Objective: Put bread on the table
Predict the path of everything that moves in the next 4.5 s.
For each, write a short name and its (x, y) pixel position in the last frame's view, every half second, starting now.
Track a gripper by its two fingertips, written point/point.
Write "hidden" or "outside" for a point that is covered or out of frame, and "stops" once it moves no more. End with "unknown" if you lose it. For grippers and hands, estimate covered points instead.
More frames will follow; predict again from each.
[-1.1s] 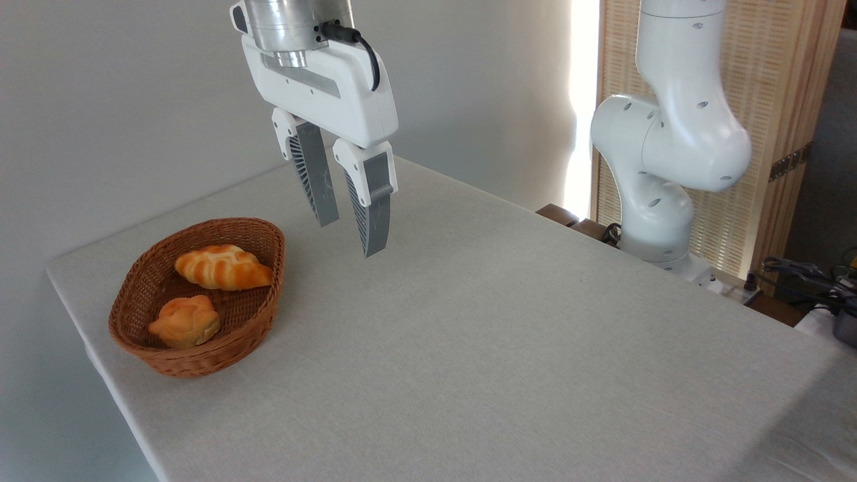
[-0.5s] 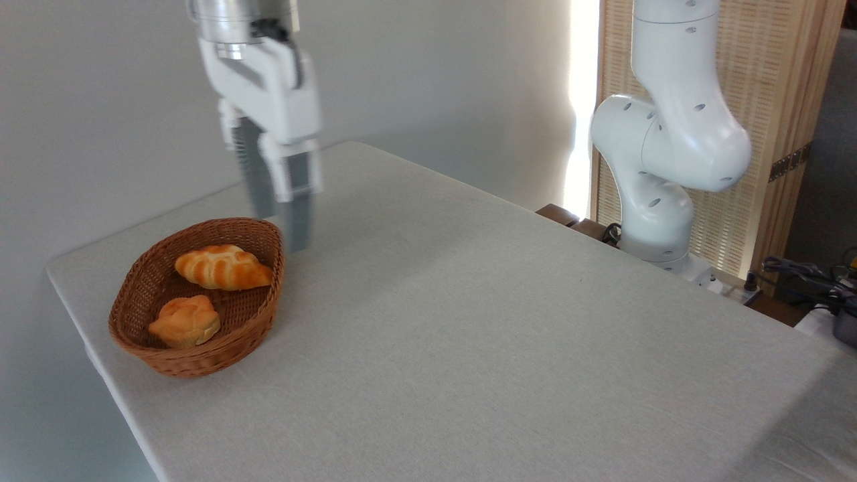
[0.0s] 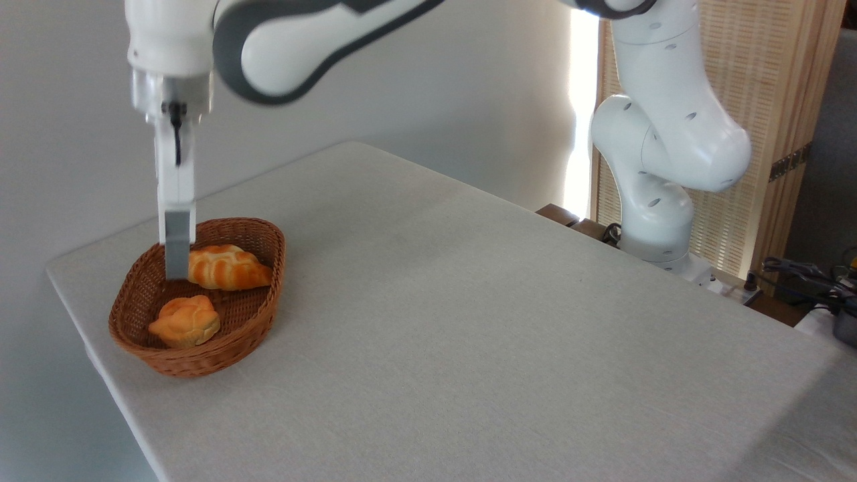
round orange bread roll: (185, 323) (185, 323) (185, 322) (185, 320) (178, 305) (210, 265) (295, 304) (363, 335) stops
robot gripper: (177, 278)/(179, 245) (190, 322)/(191, 286) (197, 331)/(196, 301) (193, 324)/(191, 307) (186, 308)/(185, 291) (217, 265)/(216, 249) (287, 290)/(286, 264) (344, 305)/(340, 272) (349, 282)/(326, 252) (355, 259)/(312, 232)

